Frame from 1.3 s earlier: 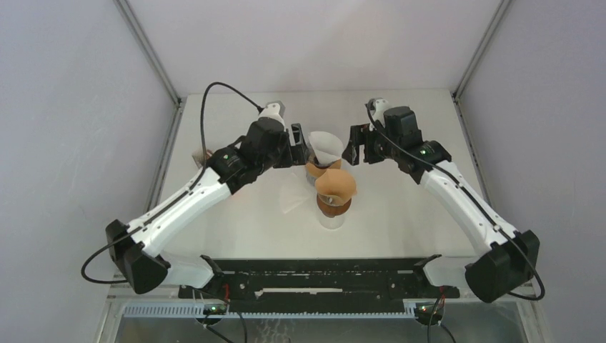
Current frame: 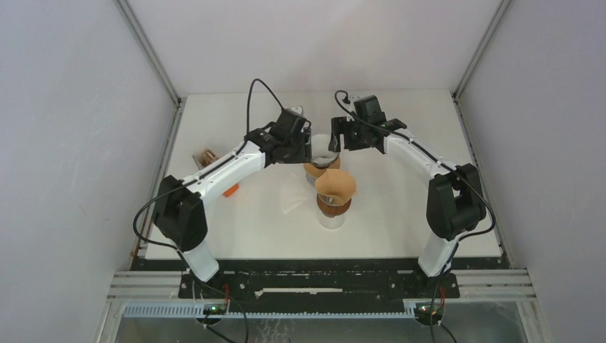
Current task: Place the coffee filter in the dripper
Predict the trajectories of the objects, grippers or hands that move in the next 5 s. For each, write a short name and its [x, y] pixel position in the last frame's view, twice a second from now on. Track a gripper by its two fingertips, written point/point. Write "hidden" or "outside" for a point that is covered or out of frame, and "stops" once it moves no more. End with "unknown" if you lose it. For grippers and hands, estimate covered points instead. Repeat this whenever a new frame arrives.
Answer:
robot's right gripper: [331, 148]/[349, 145] [330, 148]/[348, 145] [330, 144]/[349, 141] [328, 142]/[347, 138] [328, 139]/[347, 135] [324, 146]/[343, 141] [324, 154]/[343, 149] [325, 159]/[344, 153] [324, 156]/[343, 149] [322, 150]/[342, 144] [323, 148]/[342, 141]

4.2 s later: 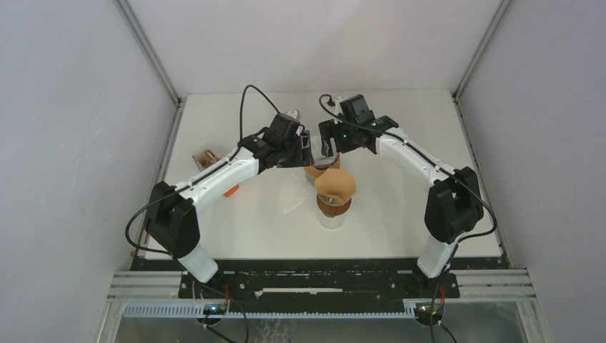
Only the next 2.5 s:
robot's left gripper: [295, 162]/[312, 161] [294, 156]/[314, 154] [290, 147]/[312, 144] [252, 139]/[278, 131] [180, 163]/[206, 152] [166, 184]/[192, 172]
robot's right gripper: [323, 153]/[342, 146] [322, 150]/[342, 144] [323, 146]/[343, 139] [342, 131]/[368, 125] [389, 150]/[419, 149] [400, 159]/[430, 160]

